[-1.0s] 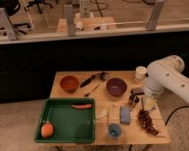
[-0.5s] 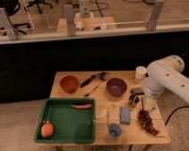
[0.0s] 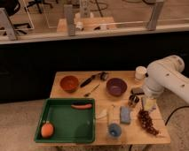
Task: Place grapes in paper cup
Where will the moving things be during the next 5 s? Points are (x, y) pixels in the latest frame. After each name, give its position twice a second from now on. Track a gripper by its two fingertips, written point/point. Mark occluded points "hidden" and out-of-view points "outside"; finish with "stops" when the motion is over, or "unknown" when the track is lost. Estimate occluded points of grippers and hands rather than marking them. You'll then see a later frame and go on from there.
bunch of dark red grapes: (147, 122) (147, 122) (147, 122) (147, 122) (147, 122) (147, 122) (147, 122) (147, 122) (147, 122) (146, 120) (144, 116)
robot's right gripper: (146, 110)/(140, 89) (146, 110)/(140, 89) (146, 110)/(140, 89) (146, 110)/(140, 89) (146, 112)/(141, 91) (153, 120)/(150, 100) (152, 123)/(152, 104) (148, 126)/(149, 108) (145, 128)/(146, 110) (145, 124)/(146, 116) (147, 116)/(147, 115)

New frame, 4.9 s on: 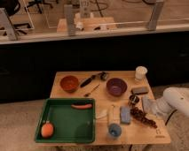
bunch of dark red grapes: (143, 117) (148, 110) (150, 98) (149, 94) (148, 89) (147, 81) (147, 73) (146, 69) (145, 68) (147, 67) (148, 67)
robot's right gripper: (146, 117)/(146, 116) (152, 109)/(153, 108) (155, 96)/(155, 95) (153, 87)/(154, 86) (154, 87)/(154, 86) (152, 79)/(153, 78) (153, 71)/(153, 70) (151, 67)/(152, 66) (149, 66)/(150, 65) (151, 66)/(152, 65) (151, 67)/(154, 64)

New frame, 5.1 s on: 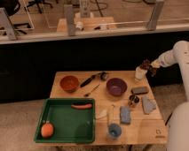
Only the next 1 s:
bunch of dark red grapes: (148, 67) (148, 68) (154, 89)
white paper cup: (141, 73) (141, 73) (149, 81)
robot's right gripper: (151, 68)/(155, 63) (148, 71)/(158, 60) (147, 71)/(158, 60)

